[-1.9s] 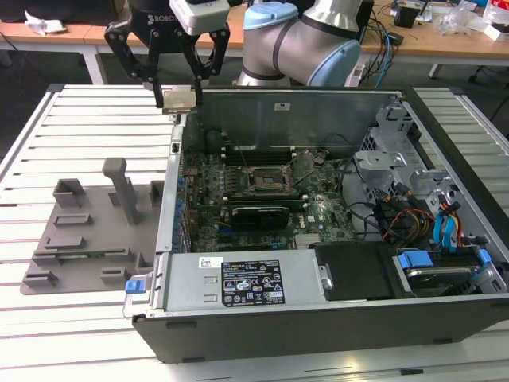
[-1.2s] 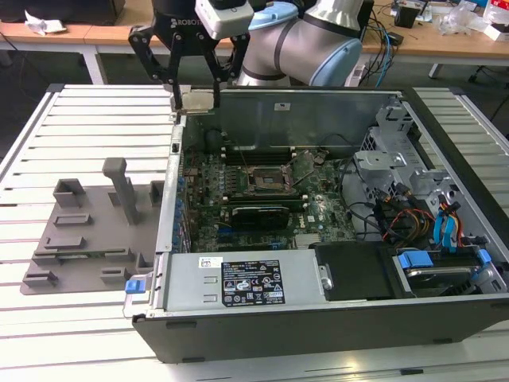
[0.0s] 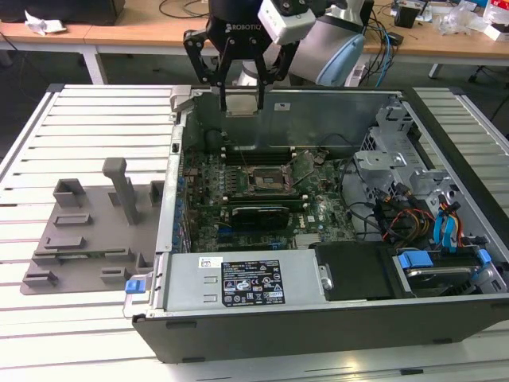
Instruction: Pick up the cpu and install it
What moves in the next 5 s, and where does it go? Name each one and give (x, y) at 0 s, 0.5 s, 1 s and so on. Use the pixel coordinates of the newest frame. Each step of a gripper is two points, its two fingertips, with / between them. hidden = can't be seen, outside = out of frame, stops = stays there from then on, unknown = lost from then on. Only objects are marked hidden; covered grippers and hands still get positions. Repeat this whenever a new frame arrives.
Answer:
square silver CPU: (242, 105) (258, 106) (270, 107) (279, 107) (291, 109) (301, 114) (300, 121) (298, 127) (297, 132) (297, 136) (296, 141)
gripper: (255, 111)/(224, 113) (268, 112)/(238, 113) (282, 112)/(252, 114) (293, 112)/(263, 114) (301, 113)/(271, 114) (313, 117)/(284, 118) (312, 124)/(283, 126) (310, 131)/(282, 133) (309, 135)/(282, 137) (308, 140)/(281, 141) (307, 143)/(281, 145)

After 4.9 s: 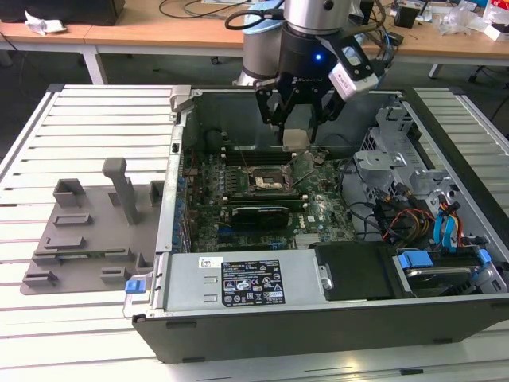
square silver CPU: (296, 140) (295, 143) (295, 146) (294, 147) stops
gripper: (307, 142)/(281, 144) (307, 145)/(280, 147) (306, 149)/(280, 151) (306, 151)/(279, 153) (306, 151)/(279, 153) (306, 151)/(279, 153) (306, 151)/(279, 153) (305, 152)/(279, 153) stops

